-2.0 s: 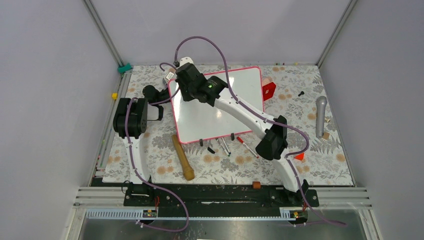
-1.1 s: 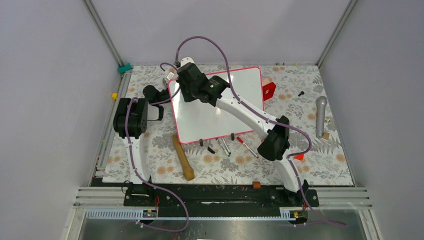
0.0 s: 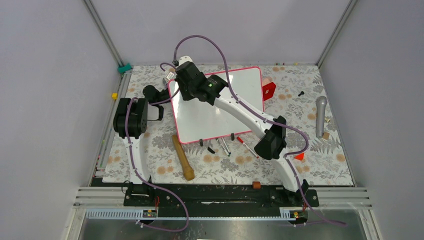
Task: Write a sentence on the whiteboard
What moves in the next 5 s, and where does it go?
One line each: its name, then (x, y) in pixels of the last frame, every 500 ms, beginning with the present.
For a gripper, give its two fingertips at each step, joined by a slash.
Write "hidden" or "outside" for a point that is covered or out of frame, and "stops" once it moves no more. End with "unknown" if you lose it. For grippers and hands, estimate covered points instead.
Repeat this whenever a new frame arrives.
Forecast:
black-ink marker: hidden hidden hidden hidden hidden hidden hidden hidden (213, 90) (216, 95) (215, 99)
robot's left gripper: (196, 98)/(196, 99) (196, 98)/(196, 99) (196, 98)/(196, 99) (196, 98)/(196, 99) (196, 98)/(196, 99) (196, 98)/(196, 99) (194, 98)/(194, 99) (167, 87)/(169, 86) (132, 84)/(144, 74) (159, 119)/(169, 111) (171, 120)/(180, 116)
robot's right gripper: (184, 93)/(185, 93) (186, 92)/(187, 92) (188, 92)/(190, 91) (188, 89)/(190, 88) (189, 89)/(190, 88) (191, 95)/(193, 94) (193, 95)/(195, 94) (207, 86)/(209, 85) (214, 90)/(216, 90) (215, 97)/(217, 96) (214, 100)/(216, 99)

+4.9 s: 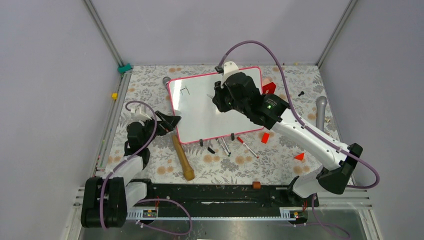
robot's left gripper: (169, 120)/(179, 116) (177, 117)/(185, 117) (179, 112)/(188, 114) (180, 114)/(190, 116) (182, 112)/(186, 113) (180, 110)/(182, 111) stops
robot's right gripper: (214, 99)/(216, 99) (216, 99)/(218, 98) (208, 96)/(210, 95) (199, 89)/(200, 88) (198, 91)/(199, 91) (195, 90)/(197, 89) stops

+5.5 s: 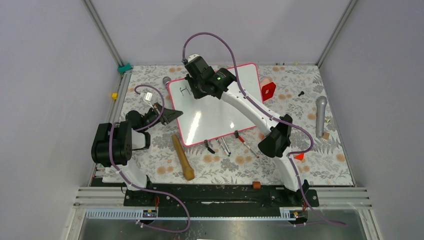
robot's left gripper: (181, 111)/(182, 111) (181, 111)/(182, 111) (181, 111)/(182, 111) (181, 111)/(182, 111) (181, 111)/(182, 112) (179, 109)/(181, 109) (176, 102)/(180, 104) (177, 104)/(181, 106) (181, 101)/(185, 105) (177, 90)/(181, 96) (174, 88)/(176, 90)
robot's right gripper: (196, 94)/(197, 93) (196, 93)/(198, 92) (196, 92)/(198, 91) (198, 95)/(199, 94) (200, 93)/(201, 93) (201, 89)/(202, 88) (202, 88)/(203, 87) stops

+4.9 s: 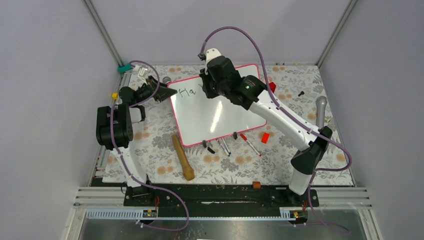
black-ink marker: (204, 88) (204, 88) (205, 88) hidden hidden (211, 89) (212, 90) (214, 91) hidden hidden hidden
robot's right gripper: (204, 88)/(206, 88) (204, 88)/(206, 87) (205, 87)/(207, 87) (207, 89)/(209, 88) (208, 89)/(209, 88) (211, 90)/(213, 90) (212, 90)/(214, 90) (214, 91)/(216, 90) (218, 91)/(219, 90) (235, 52)/(237, 52) (250, 42)/(251, 43)

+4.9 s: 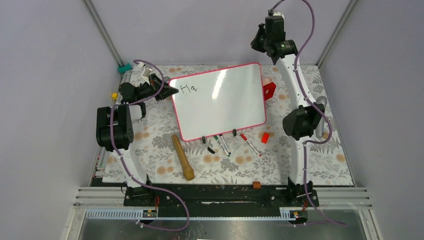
black-ink marker: hidden hidden (253, 62) (260, 52) (259, 57) (245, 64) (242, 70) (242, 72) (242, 73) (227, 78) hidden
robot's right gripper: (251, 44)/(253, 44) (244, 56)/(245, 56) (249, 64)/(250, 65) (257, 57)/(258, 58) (261, 55)/(262, 55) (243, 62)/(245, 62) (240, 73)/(241, 73) (241, 71)/(242, 71) (241, 73)/(243, 73) (227, 78)/(229, 78) (210, 92)/(211, 91)

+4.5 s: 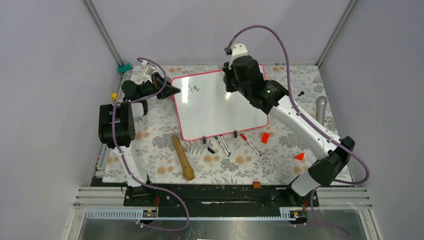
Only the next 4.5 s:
robot's right gripper: (225, 79)/(227, 78) (209, 92)/(211, 92) (204, 86)/(206, 85) (200, 88)/(202, 87) (200, 90)/(202, 89) (200, 89)/(201, 89) (200, 90)/(201, 89) (203, 95)/(204, 94) (204, 98)/(205, 97) (215, 85)/(217, 84)

